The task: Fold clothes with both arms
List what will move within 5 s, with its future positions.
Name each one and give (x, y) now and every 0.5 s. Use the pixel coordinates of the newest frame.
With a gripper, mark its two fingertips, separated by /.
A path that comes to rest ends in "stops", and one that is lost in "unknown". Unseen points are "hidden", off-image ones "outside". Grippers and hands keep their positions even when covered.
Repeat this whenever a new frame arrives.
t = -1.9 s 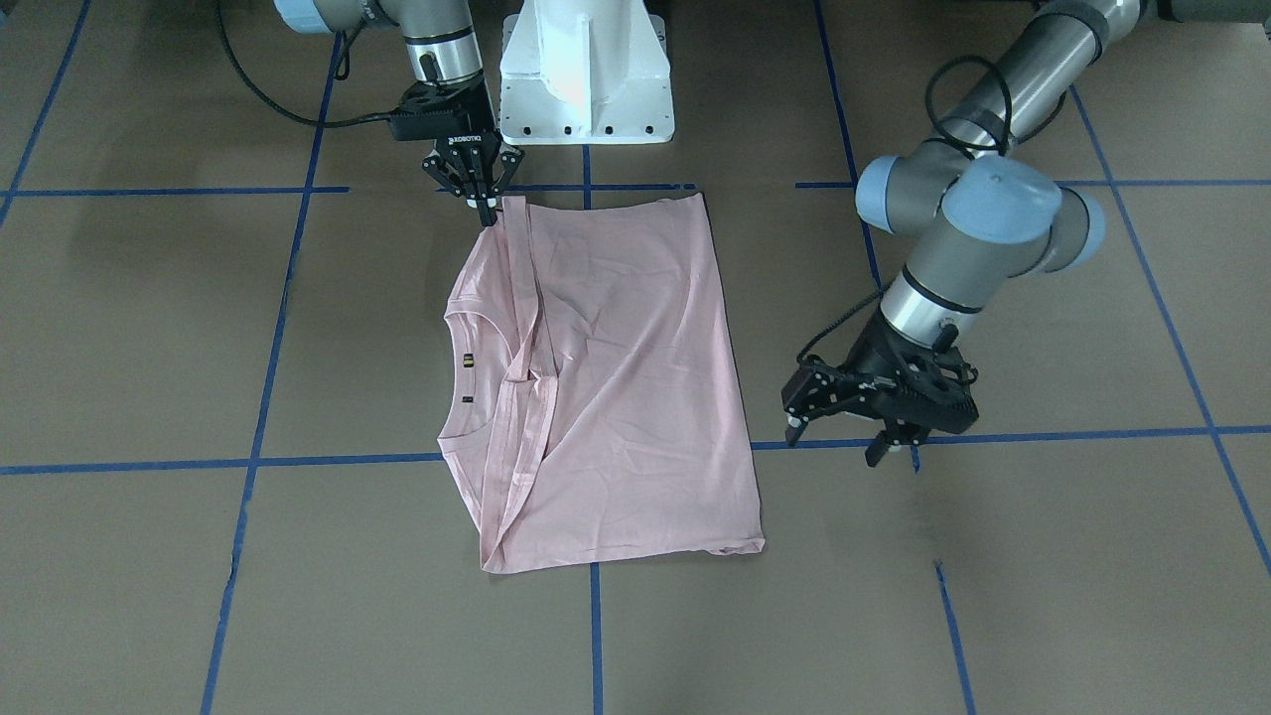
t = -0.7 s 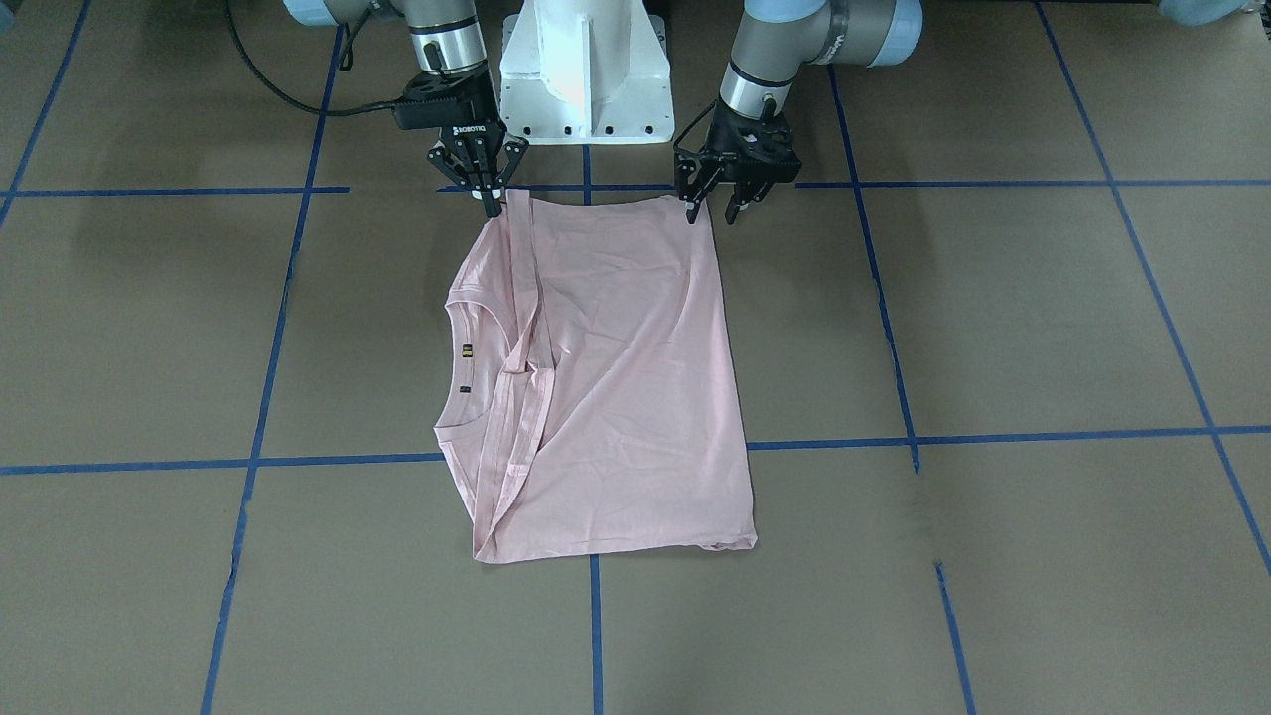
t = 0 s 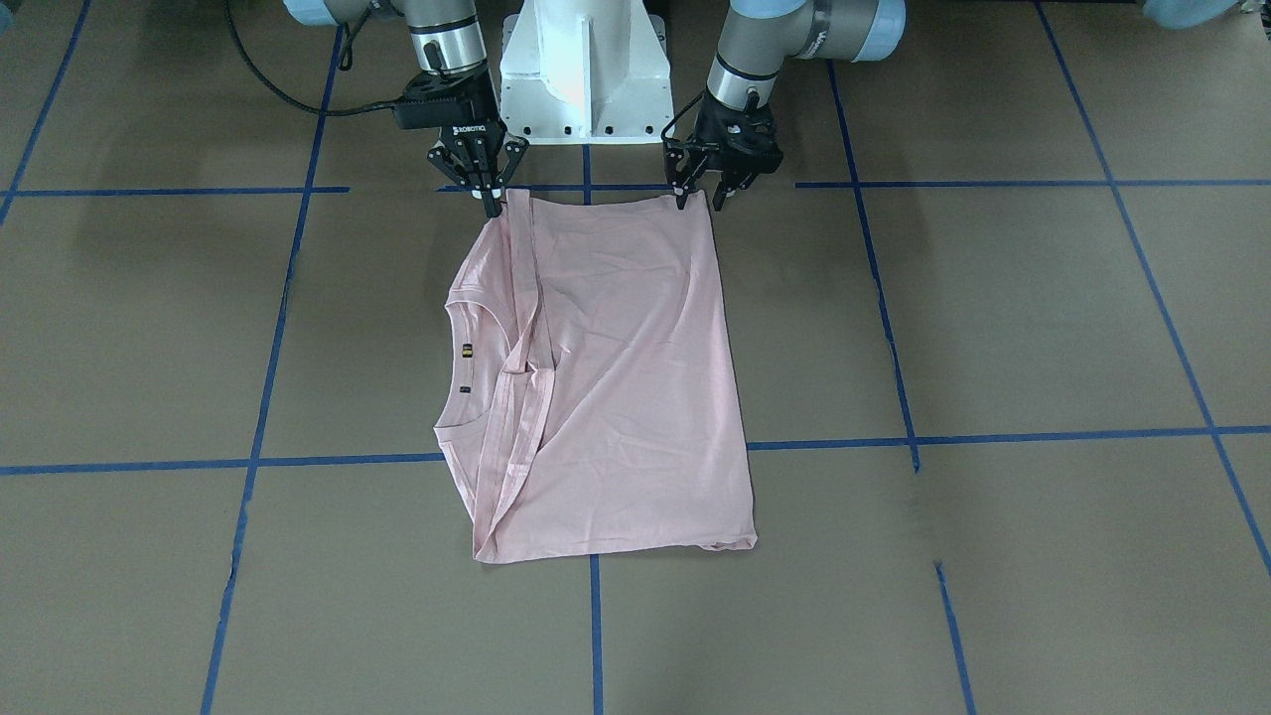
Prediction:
pink shirt: (598, 381) (598, 381) (598, 381) (598, 381) (598, 367) (598, 336) (598, 304) (598, 296) (599, 318) (599, 340) (600, 353)
robot's left gripper: (714, 211)/(679, 209) (707, 203)/(678, 201) (707, 201)/(679, 199) (702, 202)/(685, 201) (692, 197)/(691, 197) (680, 127)/(679, 127) (677, 64)/(677, 64) (700, 165)/(699, 164) (746, 319)/(735, 319) (855, 452)/(786, 443) (860, 427)/(778, 409)
robot's right gripper: (496, 217)/(496, 217) (497, 216)/(496, 217) (497, 216)/(497, 216) (497, 216)/(496, 217) (496, 217)/(495, 217) (489, 179)/(488, 179) (487, 145)/(486, 145) (488, 218)/(488, 218) (489, 352)/(485, 351) (492, 515)/(428, 505) (455, 520)/(370, 515)

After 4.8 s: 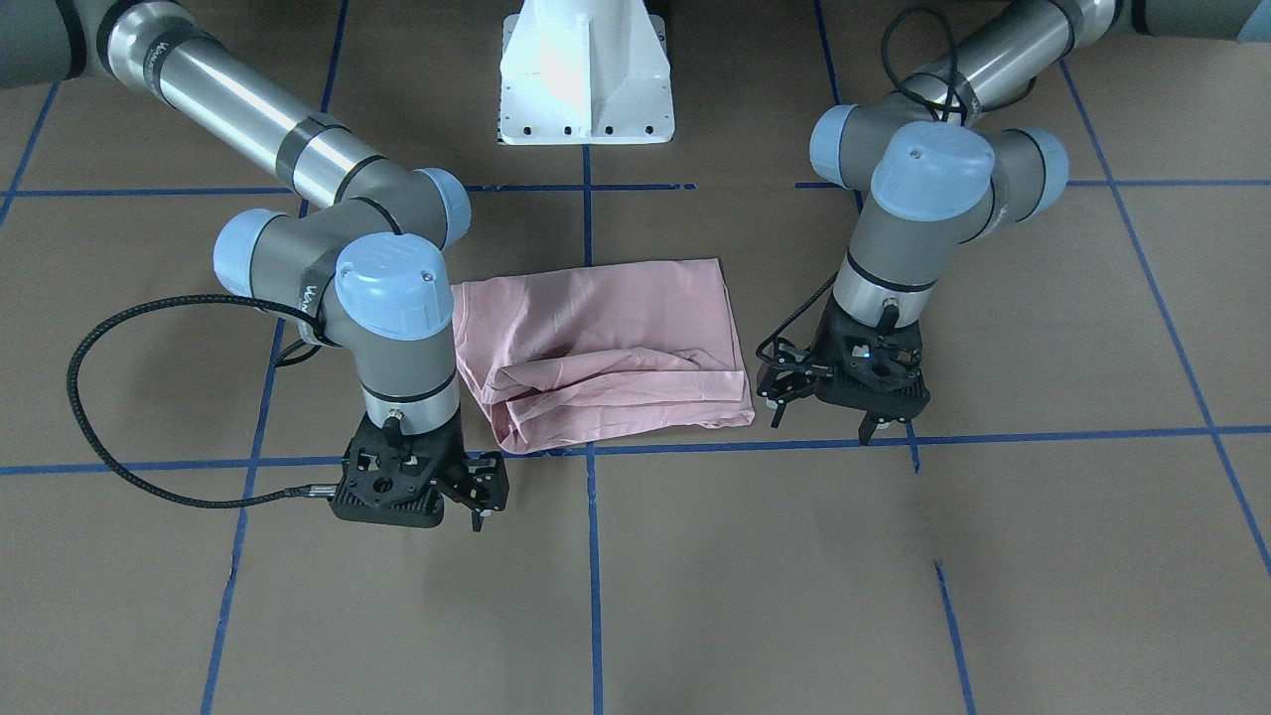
robot's left gripper: (858, 440)/(778, 424) (875, 403)/(793, 384) (1040, 364)/(944, 334) outside outside outside outside outside outside outside outside
robot's right gripper: (476, 524)/(393, 516) (395, 502)/(305, 503) (152, 460)/(44, 478) outside outside outside outside outside outside stops

